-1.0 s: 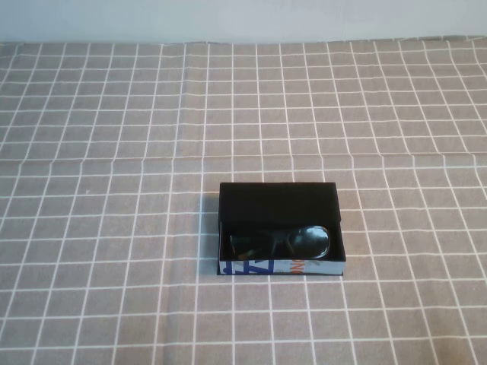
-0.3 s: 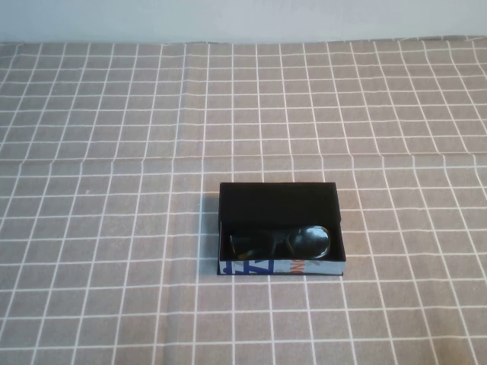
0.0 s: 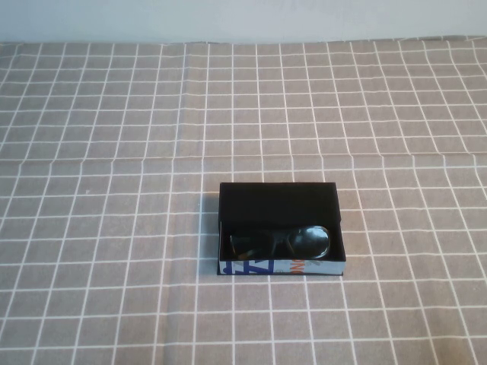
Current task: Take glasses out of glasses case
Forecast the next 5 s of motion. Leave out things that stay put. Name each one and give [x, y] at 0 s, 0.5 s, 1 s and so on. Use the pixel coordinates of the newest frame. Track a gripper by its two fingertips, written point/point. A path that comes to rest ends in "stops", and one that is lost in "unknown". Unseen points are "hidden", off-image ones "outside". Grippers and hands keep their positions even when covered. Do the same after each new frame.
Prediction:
black-framed glasses: [280, 243] [280, 243] [280, 243] [280, 243] [280, 243] [280, 243] [282, 248] [282, 252] [284, 249] [292, 223] [326, 196]
robot's right gripper: outside outside outside outside outside [371, 185]/[371, 185] [286, 239]/[286, 215] [279, 257]/[279, 233] [278, 256]/[278, 243] [287, 220]/[288, 217] [313, 167]/[314, 166]

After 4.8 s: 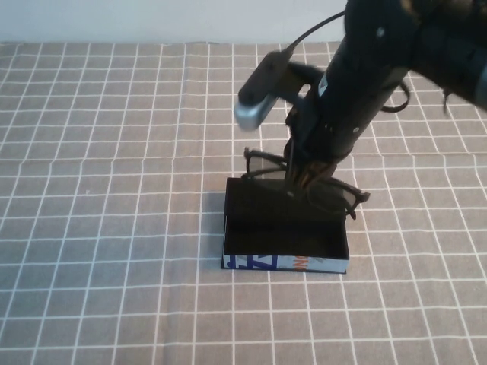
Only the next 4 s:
black-framed glasses: [304, 183] [369, 220] [414, 248] [407, 255] stops
robot's right gripper: [296, 185]/[298, 183] [395, 200]/[398, 200] [414, 238]/[416, 239] [398, 233]/[424, 234] outside outside outside outside outside

